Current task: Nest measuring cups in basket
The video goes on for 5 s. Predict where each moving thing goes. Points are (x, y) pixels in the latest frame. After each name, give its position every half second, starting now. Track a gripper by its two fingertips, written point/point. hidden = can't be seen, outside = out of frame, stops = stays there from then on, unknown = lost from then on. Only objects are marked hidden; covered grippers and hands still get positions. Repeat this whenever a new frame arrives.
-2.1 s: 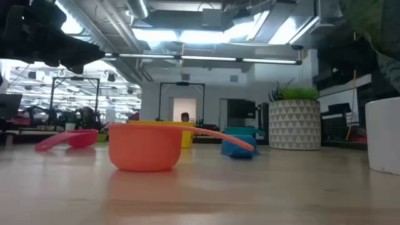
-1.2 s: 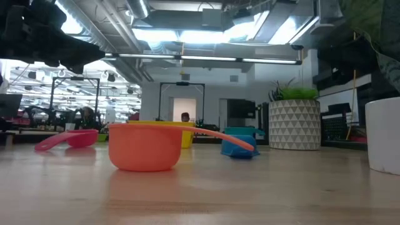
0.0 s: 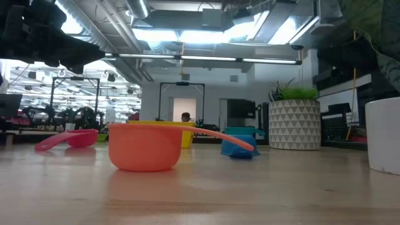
robot's right gripper: (320, 60)/(319, 60) (321, 41)/(320, 43) (335, 8)/(319, 25) (316, 3)/(307, 20) (276, 25)/(277, 35) (251, 44)/(255, 49) (235, 68)/(240, 70) (219, 91)/(225, 90) (225, 123)/(230, 120) (228, 135)/(233, 131) (229, 135)/(231, 133)

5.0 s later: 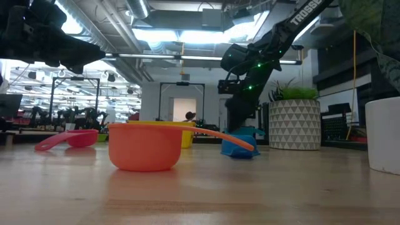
teal measuring cup: (241, 136) (240, 135) (239, 131) (238, 123) (242, 124) (245, 132) (242, 135) stops
robot's right gripper: (229, 135)/(231, 133) (228, 135)/(229, 134) (229, 133)/(229, 133) (219, 110)/(219, 110) (227, 121)/(227, 121) (227, 127)/(227, 127) (223, 126)/(225, 126) (223, 126)/(225, 126) (228, 106)/(230, 106) (245, 114)/(246, 113) (256, 131)/(256, 130)

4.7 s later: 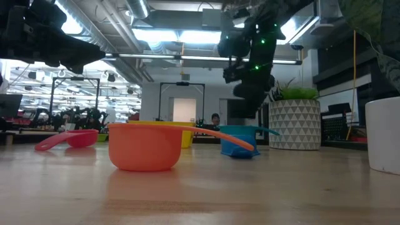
robot's right gripper: (250, 122)/(251, 121) (256, 133)/(256, 132) (259, 136)/(259, 135) (259, 137)/(259, 137) (262, 138)/(262, 138) (299, 138)/(299, 138) (321, 95)/(321, 96) (352, 59)/(353, 60) outside/(399, 93) outside outside

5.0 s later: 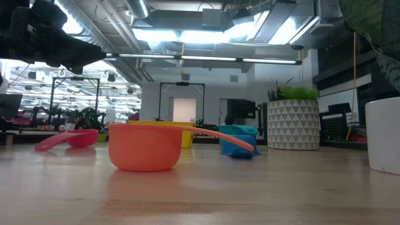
yellow measuring cup: hidden hidden hidden hidden hidden hidden hidden hidden (312, 84) (274, 71) (246, 73)
large-leaf plant in white pot: (384, 91) (384, 91) (384, 91) (384, 91) (384, 91) (383, 91) (380, 90) (376, 90) (373, 89) stops
robot's right gripper: outside outside outside outside outside outside outside (354, 104)/(354, 104) (314, 76)/(314, 76) (275, 67)/(275, 67) (252, 73)/(252, 73)

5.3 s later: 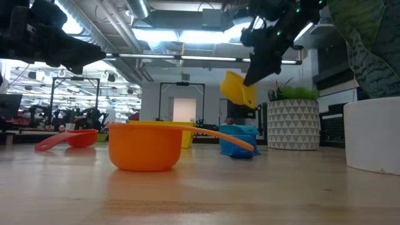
yellow measuring cup: (238, 89) (238, 104) (240, 112) (240, 125) (239, 133) stops
robot's left gripper: (106, 55)/(101, 51) (106, 55)/(101, 51) (106, 55)/(101, 51) (106, 55)/(101, 51) (106, 55)/(101, 51) (103, 47)/(98, 38) (105, 31)/(100, 20) (38, 43)/(40, 27) outside outside outside
robot's right gripper: (245, 91)/(245, 91) (245, 105)/(245, 105) (245, 112)/(245, 112) stops

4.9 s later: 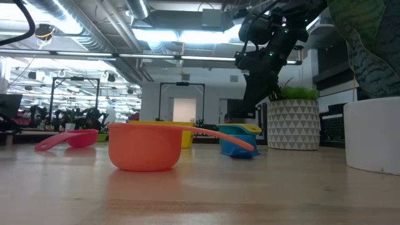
purple measuring cup: hidden hidden hidden hidden (81, 114) (89, 123) (96, 132) (101, 137) stops
robot's left gripper: outside outside outside outside (106, 118)/(105, 118) (127, 118)/(123, 118) (130, 117)/(122, 119) (150, 96)/(146, 94) (107, 78)/(111, 73) (78, 106)/(84, 103) (85, 125)/(91, 121)
robot's right gripper: (243, 111)/(247, 112) (243, 111)/(246, 112) (243, 111)/(246, 112) (243, 111)/(246, 112) (243, 111)/(246, 112) (242, 110)/(245, 112) (242, 110)/(245, 112) (234, 104)/(237, 107) stops

